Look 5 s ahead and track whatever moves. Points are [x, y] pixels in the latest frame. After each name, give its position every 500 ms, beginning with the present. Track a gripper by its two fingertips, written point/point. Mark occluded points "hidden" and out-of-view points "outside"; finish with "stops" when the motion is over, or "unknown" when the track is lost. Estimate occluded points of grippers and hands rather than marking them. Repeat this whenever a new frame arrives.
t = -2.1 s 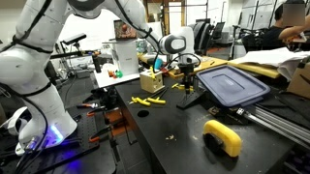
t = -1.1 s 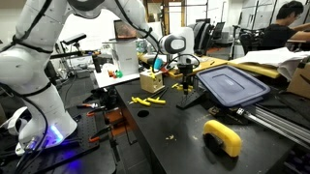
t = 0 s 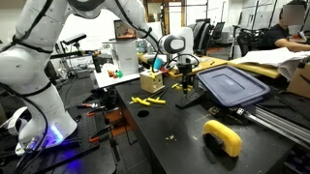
gripper: [186, 94]/[186, 93] [186, 93]/[186, 93] [186, 93]/[186, 92] [186, 94]/[186, 93] [186, 94]/[186, 93] [187, 94]/[187, 93] [187, 94]/[187, 93] [186, 96]/[187, 92] [181, 98]/[184, 92] [176, 95]/[179, 88] [174, 91]/[177, 84]

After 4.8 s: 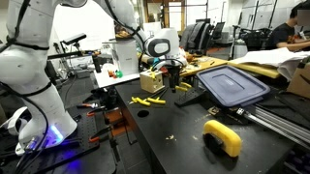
gripper: [175, 92]/[178, 86] [171, 88]/[174, 81] [167, 87]/[171, 81] [169, 91]/[173, 85] [169, 92]/[173, 86] [173, 91]/[175, 89] [176, 92]/[176, 92] [179, 93]/[179, 93] [179, 91]/[179, 91] stops

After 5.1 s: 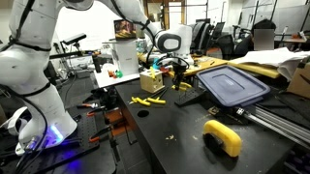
gripper: [177, 90]/[177, 90] [177, 90]/[177, 90] [177, 90]/[177, 90] [175, 89]/[175, 89] [175, 89]/[175, 89] [167, 89]/[167, 89] [167, 75]/[167, 75] [176, 75]/[176, 75] [188, 76]/[188, 76] [192, 79]/[192, 79] [194, 84]/[194, 84]

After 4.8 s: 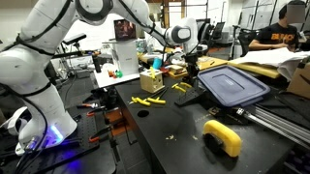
gripper: [194, 82]/[194, 82] [193, 86]/[193, 86] [192, 86]/[192, 86] [193, 81]/[193, 81] [187, 80]/[187, 80] [186, 80]/[186, 80] [188, 79]/[188, 79] [189, 80]/[189, 80] [189, 81]/[189, 81] [193, 81]/[193, 81] [200, 86]/[200, 86]

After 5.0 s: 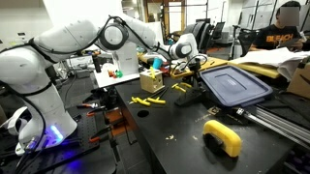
black hex key stand: [189, 97] [189, 97] [186, 99] [186, 99] [186, 99] [186, 99] [185, 99] [185, 99] [183, 100] [180, 101] [179, 101]
yellow T-handle hex key: [180, 89] [179, 90] [175, 91] [175, 91] [175, 91] [174, 91] [173, 91] [173, 91] [170, 92] [168, 93] [166, 94]
gripper: [200, 86]/[200, 86] [200, 90]/[200, 89] [195, 91]/[195, 91] [193, 90]/[193, 90] [196, 86]/[196, 86] [197, 95]/[197, 95] [198, 96]/[198, 96] [196, 93]/[196, 93] [193, 95]/[193, 95] [189, 96]/[189, 96] [188, 96]/[188, 96]

